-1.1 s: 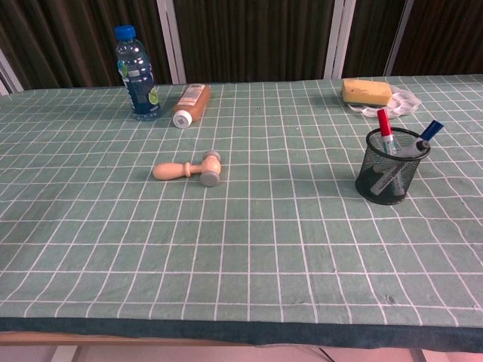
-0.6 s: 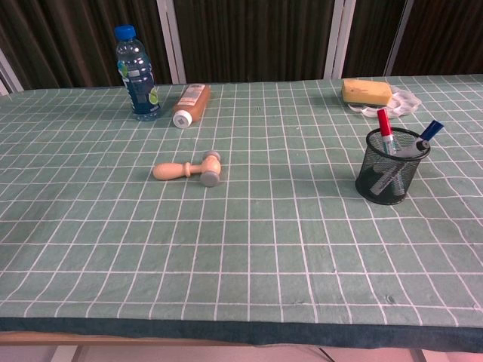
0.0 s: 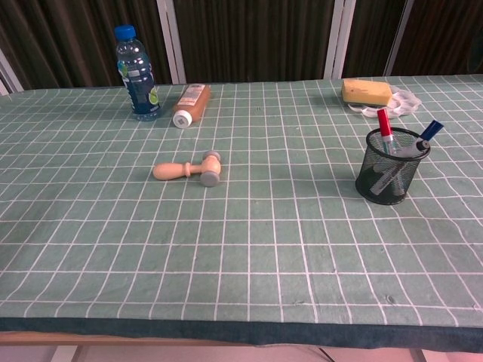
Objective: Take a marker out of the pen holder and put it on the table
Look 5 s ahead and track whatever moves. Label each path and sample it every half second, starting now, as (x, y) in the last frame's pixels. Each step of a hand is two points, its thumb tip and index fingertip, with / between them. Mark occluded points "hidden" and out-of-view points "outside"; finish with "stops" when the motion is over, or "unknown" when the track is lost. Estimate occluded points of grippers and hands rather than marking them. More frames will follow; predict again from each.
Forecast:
white marker with black cap: (394, 161) (394, 161) (394, 161) (394, 161) (397, 157) (399, 155) (387, 119) (368, 58) (336, 85) (317, 123) (318, 140)
five-fingered robot hand: outside (449, 142)/(431, 105) (431, 151)/(420, 124) (415, 154)/(408, 133) (418, 150)/(415, 134) (425, 145)/(423, 132) (414, 104)/(415, 90) (395, 37)/(403, 21) (347, 69)/(351, 58) (319, 116)/(313, 94) (344, 109)/(343, 68)

